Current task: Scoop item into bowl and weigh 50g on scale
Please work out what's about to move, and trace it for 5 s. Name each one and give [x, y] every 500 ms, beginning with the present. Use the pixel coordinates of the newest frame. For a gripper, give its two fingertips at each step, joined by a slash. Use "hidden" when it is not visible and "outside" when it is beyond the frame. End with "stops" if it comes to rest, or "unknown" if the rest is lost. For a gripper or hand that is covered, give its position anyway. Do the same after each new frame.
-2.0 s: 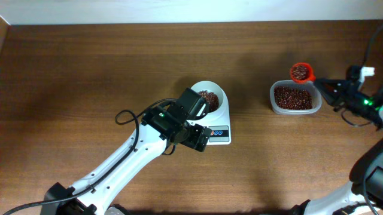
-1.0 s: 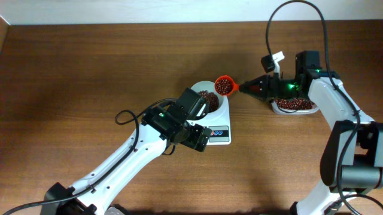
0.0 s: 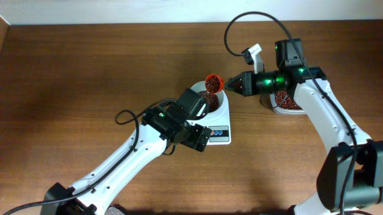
red measuring scoop: [227, 85] [222, 90] [224, 87] [226, 85] [227, 85] [228, 86] [228, 86] [227, 86] [226, 86] [232, 85] [260, 85]

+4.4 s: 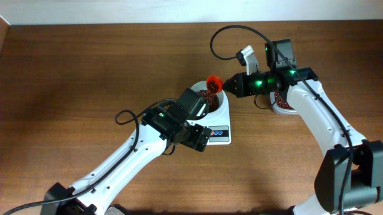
red measuring scoop: [227, 85] [254, 85] [282, 85] [309, 84] hidden hidden hidden [232, 70] [226, 73] [219, 86] [222, 90]
robot's right gripper: [224, 87]/[224, 87] [223, 87]/[223, 87] [247, 74]/[247, 74] [307, 85]/[307, 86] [309, 88]/[309, 88] [307, 86]/[307, 86] [278, 30]/[278, 30] [238, 57]/[238, 57] [224, 71]/[224, 71] [215, 88]/[215, 88] [220, 90]/[220, 90]

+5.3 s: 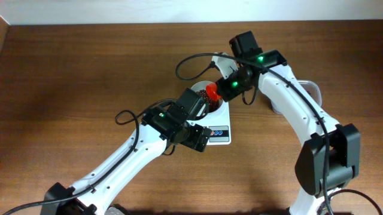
red measuring scoop: [222, 91] [220, 95] [219, 95] [222, 89] [225, 85] [224, 88] [220, 92] [216, 99] [238, 86] [260, 73] [283, 63]
robot's right gripper: [219, 93]/[219, 92] [217, 96]/[218, 96] [214, 99]/[214, 99] [220, 88]/[220, 88] [223, 85]/[223, 85] [221, 90]/[221, 90] [214, 94]/[214, 94] [210, 103]/[210, 103] [218, 89]/[218, 89] [223, 79]/[223, 79] [285, 63]/[285, 63]

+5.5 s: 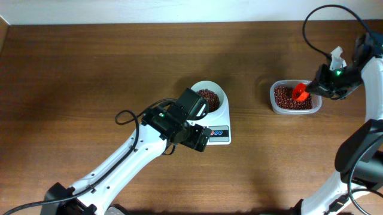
red measuring scoop: [310, 90] [302, 88] [297, 87] [306, 92] [311, 95] stops
robot's right gripper: [306, 90]/[307, 90] [293, 88]/[304, 91] [296, 84]/[325, 89] [306, 81]/[337, 85] [288, 72]/[315, 79] [248, 71]/[264, 72] [212, 97]/[237, 93] [213, 103]/[237, 99] [213, 106]/[236, 101] [215, 103]/[239, 98] [216, 106]/[240, 101]

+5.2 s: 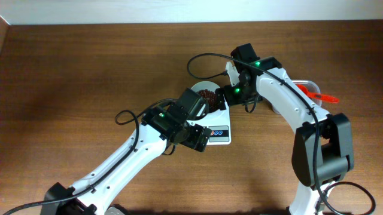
robot's right gripper: [218, 106]/[243, 101] [220, 105]/[245, 100] [216, 95]/[240, 89] [219, 92]/[244, 86] [211, 93]/[235, 88] [237, 64]/[261, 64] [243, 63]/[267, 64] [243, 63]/[267, 64] [243, 63]/[267, 64] [243, 63]/[267, 64] [293, 50]/[335, 47]

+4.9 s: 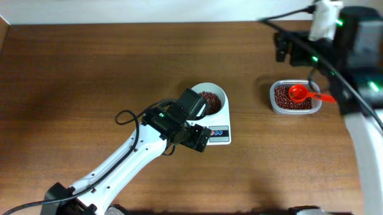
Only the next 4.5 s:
robot's left gripper: [177, 128]/[204, 139] [177, 128]/[204, 140] [177, 129]/[204, 140] [177, 129]/[204, 140] [177, 129]/[204, 140] [177, 129]/[204, 140] [172, 122]/[202, 134] [149, 139]/[178, 154] [154, 133]/[181, 149] [125, 131]/[155, 134]
robot's right gripper: [279, 36]/[316, 34] [282, 83]/[318, 81] [273, 117]/[304, 114] [277, 130]/[310, 128] stops

